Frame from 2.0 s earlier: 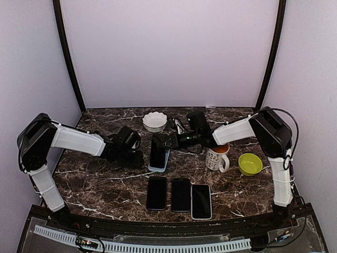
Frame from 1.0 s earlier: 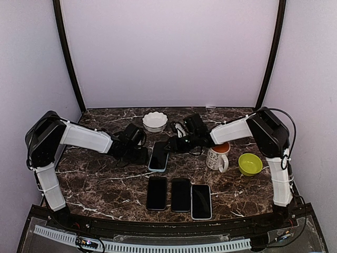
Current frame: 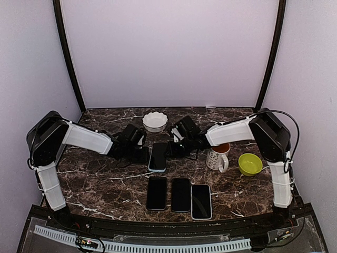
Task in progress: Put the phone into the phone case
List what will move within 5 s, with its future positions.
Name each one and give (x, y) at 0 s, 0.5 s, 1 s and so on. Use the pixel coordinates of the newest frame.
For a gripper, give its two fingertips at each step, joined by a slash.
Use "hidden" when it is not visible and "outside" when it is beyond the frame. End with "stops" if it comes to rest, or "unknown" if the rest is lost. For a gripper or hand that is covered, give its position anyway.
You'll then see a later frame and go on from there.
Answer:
black phone: (158, 156) (163, 158) (165, 159) (165, 159) (165, 159) (165, 160) (166, 160) (165, 154) (158, 136) (155, 132) (156, 138)
light blue phone case: (158, 158) (163, 160) (165, 161) (165, 160) (165, 160) (165, 161) (166, 161) (165, 155) (158, 137) (155, 132) (156, 138)
robot's left gripper: (147, 159)/(149, 159) (153, 164)/(155, 164) (153, 166)/(155, 166) (144, 166)/(147, 166) (141, 165)/(144, 166) (140, 166)/(143, 166) (140, 166)/(143, 166) (138, 157)/(147, 159) (143, 135)/(152, 138) (146, 126)/(151, 127) (150, 128)/(152, 129)
robot's right gripper: (165, 156)/(167, 156) (170, 156)/(171, 156) (171, 159)/(173, 159) (169, 165)/(178, 162) (159, 167)/(178, 161) (158, 169)/(175, 162) (158, 167)/(172, 161) (159, 163)/(174, 157) (157, 147)/(173, 140) (148, 148)/(165, 137) (149, 151)/(168, 138)

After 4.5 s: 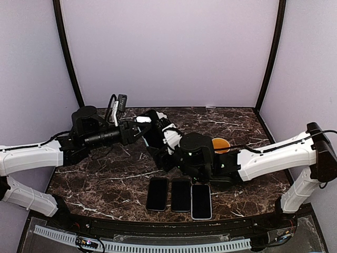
black phone: (155, 132) (156, 138) (155, 197) (149, 207) (146, 206) (145, 206) (144, 205) (142, 205) (144, 200) (147, 195) (146, 188)
light blue phone case: (155, 132) (156, 139) (155, 197) (149, 207) (146, 206) (145, 206) (144, 205) (142, 205) (144, 200) (147, 194) (146, 188)
robot's left gripper: (146, 125)/(150, 126) (152, 133)/(154, 134) (154, 191)/(155, 195) (147, 200)/(148, 205) (144, 199)/(145, 204) (142, 198)/(144, 203) (142, 196)/(144, 204) (141, 199)/(142, 203) (146, 194)/(146, 198) (146, 190)/(145, 194) (144, 183)/(144, 194)
robot's right gripper: (148, 148)/(165, 136) (149, 154)/(170, 138) (155, 162)/(174, 145) (143, 184)/(164, 168) (140, 190)/(162, 174) (136, 189)/(158, 174) (135, 189)/(158, 174) (143, 188)/(164, 170) (150, 199)/(155, 173) (153, 196)/(153, 190) (153, 193)/(153, 190)

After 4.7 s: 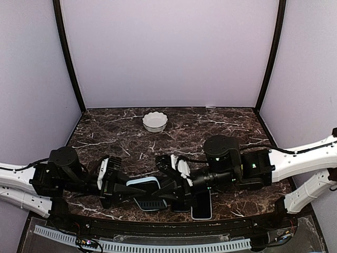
black phone: (147, 194) (146, 183) (142, 173) (131, 167) (131, 165) (141, 175) (149, 184) (149, 189) (149, 192) (146, 189) (144, 184)
light blue phone case: (147, 193) (146, 182) (142, 172) (131, 167) (131, 165) (141, 174) (149, 184) (149, 189) (149, 191) (146, 189) (144, 184)
robot's left gripper: (146, 189)/(145, 192) (142, 173)/(140, 200) (147, 188)/(147, 191) (139, 183)/(139, 187) (139, 181)/(139, 184) (148, 194)/(148, 198) (149, 193)/(148, 198) (141, 176)/(139, 190) (142, 178)/(142, 181) (135, 174)/(135, 178) (134, 170)/(134, 173)
robot's right gripper: (153, 193)/(153, 191) (153, 188)/(153, 185) (152, 175)/(152, 171) (150, 187)/(151, 170) (148, 185)/(148, 179) (152, 179)/(152, 159) (151, 172)/(151, 167) (150, 179)/(149, 175) (150, 183)/(149, 179) (154, 189)/(155, 170) (151, 184)/(151, 181)

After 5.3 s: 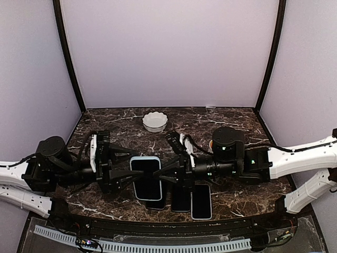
black phone: (146, 178) (154, 165) (134, 181) (131, 187) (132, 190) stops
light blue phone case: (146, 178) (154, 165) (134, 181) (131, 187) (132, 190) stops
robot's left gripper: (138, 153)/(143, 173) (130, 136)/(145, 148) (96, 136)/(115, 141) (96, 135)/(114, 141) (97, 135)/(115, 140) (98, 135)/(116, 141) (98, 136)/(116, 141) (98, 136)/(116, 142) (96, 136)/(115, 142) (96, 139)/(115, 146) (96, 139)/(115, 146)
robot's right gripper: (154, 174)/(155, 172) (158, 159)/(160, 159) (137, 175)/(139, 175) (134, 182)/(136, 182) (138, 186)/(144, 188) (137, 185)/(144, 185) (137, 182)/(146, 181) (165, 124)/(186, 122) (254, 110)/(273, 117) (253, 127)/(270, 132) (216, 162)/(234, 161)

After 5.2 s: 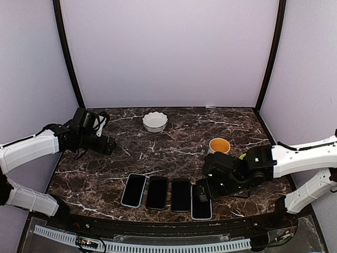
phone with white-edged case: (201, 202) (201, 202) (201, 202) (201, 202) (206, 200) (210, 197) (211, 196) (210, 197) (205, 195) (189, 166) (185, 161)
robot's left gripper: (97, 139)/(115, 146) (98, 139)/(116, 146) (99, 139)/(117, 146) (99, 139)/(117, 146) (99, 140)/(117, 146) (99, 139)/(117, 146) (100, 140)/(118, 147) (101, 140)/(118, 147) (107, 140)/(121, 146) (162, 150)/(175, 163) (171, 142)/(179, 146)
robot's right gripper: (196, 192)/(219, 187) (186, 209)/(209, 205) (191, 212)/(215, 204) (189, 215)/(213, 208) (195, 215)/(217, 208) (200, 211)/(223, 204) (199, 205)/(221, 199) (198, 198)/(219, 193) (196, 198)/(213, 192) (179, 168)/(197, 160) (173, 165)/(192, 155)

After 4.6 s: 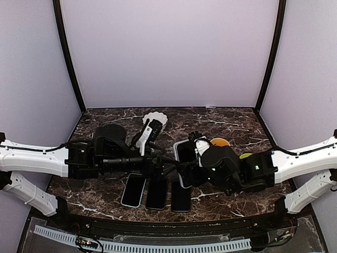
phone with white-edged case: (187, 163) (184, 160) (186, 160) (179, 185) (178, 191) (182, 179) (182, 175) (183, 171) (193, 172) (210, 196) (209, 200)
robot's left gripper: (165, 150)/(178, 162) (172, 143)/(180, 148) (179, 147)/(181, 148) (174, 176)/(174, 179) (173, 180)/(173, 183) (174, 172)/(174, 186) (176, 176)/(176, 178) (177, 173)/(177, 175) (172, 165)/(177, 182) (148, 157)/(162, 170) (146, 156)/(160, 169)
robot's right gripper: (177, 166)/(195, 158) (174, 164)/(192, 154) (175, 164)/(195, 152) (184, 186)/(192, 162) (182, 183)/(183, 180) (187, 174)/(188, 170) (186, 176)/(188, 163) (186, 176)/(187, 172) (195, 174)/(196, 173) (213, 197)/(215, 197) (212, 198)/(214, 199)

